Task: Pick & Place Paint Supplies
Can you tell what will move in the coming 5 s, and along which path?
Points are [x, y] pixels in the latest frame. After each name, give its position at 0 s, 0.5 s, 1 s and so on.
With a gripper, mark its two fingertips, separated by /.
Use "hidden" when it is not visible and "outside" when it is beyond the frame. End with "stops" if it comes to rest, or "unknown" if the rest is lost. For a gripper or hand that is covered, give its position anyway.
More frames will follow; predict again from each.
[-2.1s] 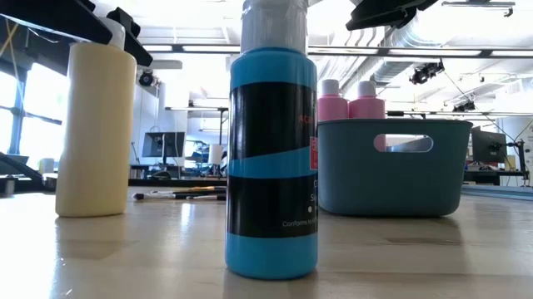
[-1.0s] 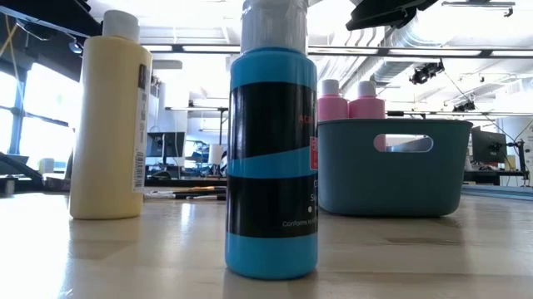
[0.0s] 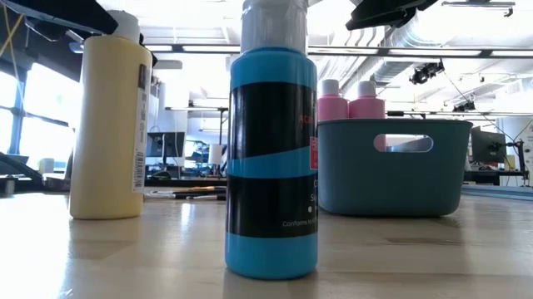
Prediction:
pale yellow paint bottle: [111, 116] [112, 116] [114, 116] [113, 116] [112, 116] [153, 91] [194, 65] [235, 23] [299, 25] [330, 57] [348, 75]
robot's left gripper: [154, 59]/[115, 25] [156, 61]/[118, 29] [151, 54]/[130, 35] [150, 50]/[133, 33] [151, 50]/[133, 31] [167, 38]/[154, 18] [215, 22]/[212, 3] outside outside [339, 5]/outside [353, 29]/[361, 17]
robot's right gripper: [353, 17]/[348, 27] [353, 17]/[348, 26] [353, 17]/[348, 26] [353, 17]/[348, 26] [352, 17]/[348, 26] [352, 16]/[348, 26] [363, 18]/[357, 27] [385, 20]/[379, 30] [394, 31]/[388, 41] [407, 13]/[400, 26] [407, 14]/[400, 26]

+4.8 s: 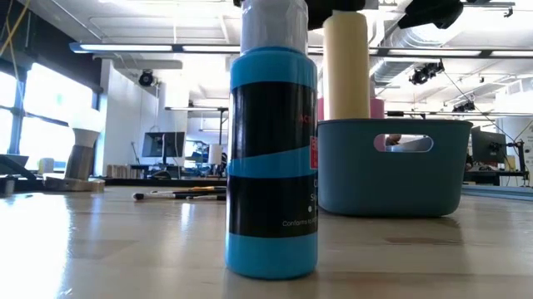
pale yellow paint bottle: [346, 67] [351, 86] [358, 115] [356, 126] [355, 133] stops
robot's left gripper: [353, 17]/[361, 4] [358, 31]/[366, 19] [365, 56]/[373, 45] [365, 71]/[374, 61] [364, 74]/[372, 65] [364, 71]/[373, 60] [364, 69]/[379, 52] [344, 29]/[352, 8] [318, 51]/[317, 42] [297, 66]/[297, 66] [285, 69]/[285, 69]
robot's right gripper: [407, 14]/[400, 26] [407, 14]/[400, 26] [407, 14]/[400, 26] [407, 14]/[400, 26] [407, 14]/[400, 26] [407, 14]/[400, 26] [407, 14]/[400, 26] [407, 14]/[400, 26] outside/[385, 9] [376, 7]/[374, 19] [409, 23]/[404, 33]

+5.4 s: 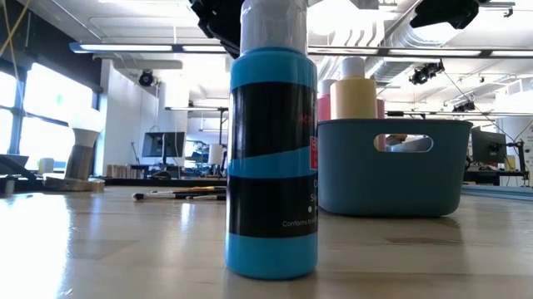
robot's left gripper: [276, 62]/[276, 61] [251, 56]/[251, 56] [227, 27]/[227, 27] [242, 20]/[242, 20] [268, 46]/[268, 46] [285, 85]/[285, 85] [297, 101]/[297, 101] [303, 101]/[303, 101] [322, 97]/[322, 97] [331, 113]/[331, 113] [339, 120]/[339, 120]
robot's right gripper: [417, 13]/[413, 25] [438, 26]/[432, 36] outside/[432, 11] outside/[432, 7] outside/[431, 7] outside/[431, 7] outside/[431, 7] outside/[431, 7] outside/[429, 8] stops

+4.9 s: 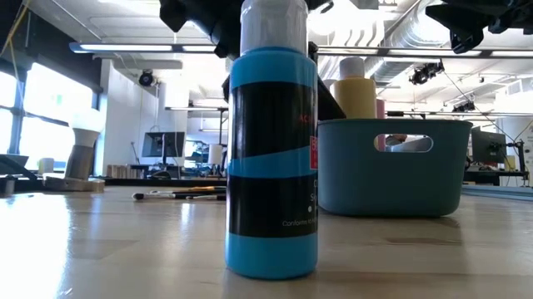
pale yellow paint bottle: [353, 135] [356, 135] [361, 135] [364, 135] [369, 136] stops
robot's left gripper: [340, 119]/[340, 119] [345, 112]/[345, 112] [338, 120]/[338, 120] [340, 130]/[340, 130] [355, 124]/[355, 124] [346, 118]/[346, 118] [286, 72]/[286, 72] [280, 41]/[280, 41] [225, 49]/[225, 49] [201, 90]/[201, 90] [198, 118]/[198, 118]

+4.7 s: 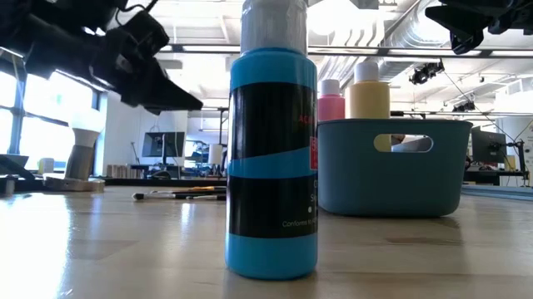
robot's left gripper: [202, 104]/[202, 104] [199, 125]/[198, 125] [206, 120]/[199, 111] [212, 126]/[208, 120] [235, 139]/[236, 133] [241, 139]/[239, 130] [242, 136]/[241, 127] [249, 141]/[248, 131] [256, 137]/[255, 127] [255, 138]/[254, 128] [259, 146]/[257, 136]

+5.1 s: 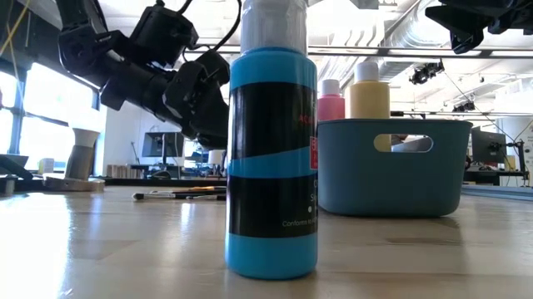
small teal paint bottle: hidden hidden hidden hidden hidden hidden hidden hidden hidden [330, 104] [331, 130]
robot's left gripper: [259, 146]/[258, 136] [262, 140]/[261, 129] [261, 142]/[260, 132] [261, 141]/[260, 134] [259, 143]/[259, 138] [259, 143]/[259, 138] [260, 143]/[259, 137] [293, 105]/[292, 96] [326, 60]/[326, 50] [341, 78]/[345, 72] [339, 100]/[344, 96]

